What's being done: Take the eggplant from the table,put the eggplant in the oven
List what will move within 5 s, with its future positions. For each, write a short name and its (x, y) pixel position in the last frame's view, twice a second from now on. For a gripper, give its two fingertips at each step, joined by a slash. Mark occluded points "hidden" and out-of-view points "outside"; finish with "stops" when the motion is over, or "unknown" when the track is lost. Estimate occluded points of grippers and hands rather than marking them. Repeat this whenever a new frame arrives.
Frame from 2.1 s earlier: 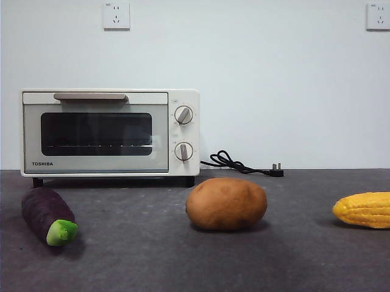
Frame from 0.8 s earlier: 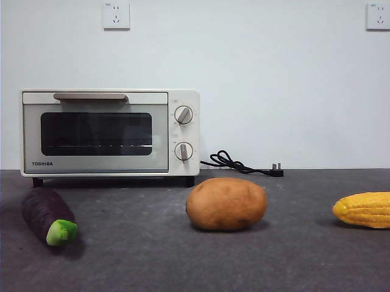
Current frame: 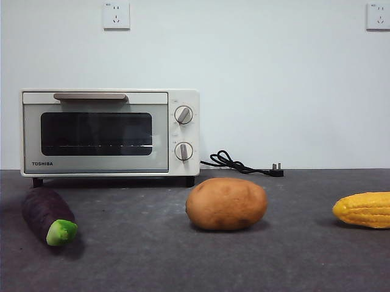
oven door with glass window: (95, 132) (95, 132) (95, 132) (95, 132) (95, 132) (95, 132) (93, 132) (87, 141) (80, 163) (79, 178) (79, 179)
left gripper: outside outside (61, 36)/(63, 34) (74, 68)/(76, 65) (79, 88)/(81, 86) (80, 93)/(83, 91) (87, 95)/(90, 92) (104, 105)/(107, 101) (115, 119)/(119, 115) (118, 117)/(122, 114) outside

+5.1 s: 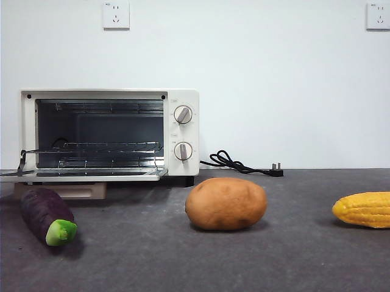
purple eggplant: (49, 216) (49, 216) (49, 216) (49, 216) (49, 216) (46, 216) (21, 202) (32, 107) (91, 111) (103, 122) (124, 133)
right gripper: outside outside (81, 38)/(140, 72) (20, 137)/(112, 168) (1, 215)/(97, 219) (10, 237)/(81, 234) (21, 214)/(49, 214) (26, 97)/(43, 116) (83, 110)/(97, 122) (91, 118)/(100, 131) (109, 127)/(119, 140)

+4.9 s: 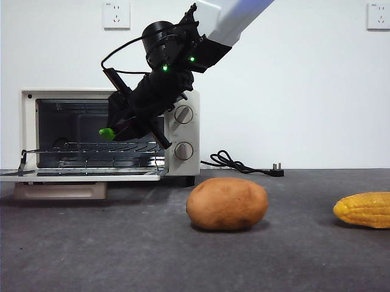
purple eggplant: (122, 130) (130, 139) (132, 138) (136, 138) stops
right gripper: (107, 128)/(115, 139) (113, 125)/(129, 140) (106, 111)/(125, 128) (126, 34)/(147, 44) outside outside outside outside outside outside outside

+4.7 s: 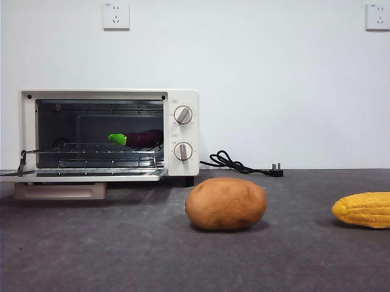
oven door with glass window: (79, 179) (79, 179) (79, 179) (79, 179) (79, 179) (79, 179) (79, 179) (80, 174) (82, 163) (87, 140) (93, 132)
left gripper: outside outside outside outside outside outside outside outside (3, 176)/(4, 173) (13, 143)/(16, 139) (21, 113)/(23, 110)

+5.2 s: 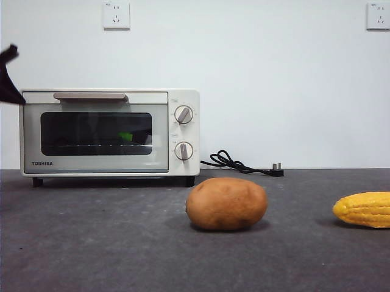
left gripper: (23, 105)/(26, 102) (18, 24)/(21, 21) outside outside outside outside outside outside outside outside outside

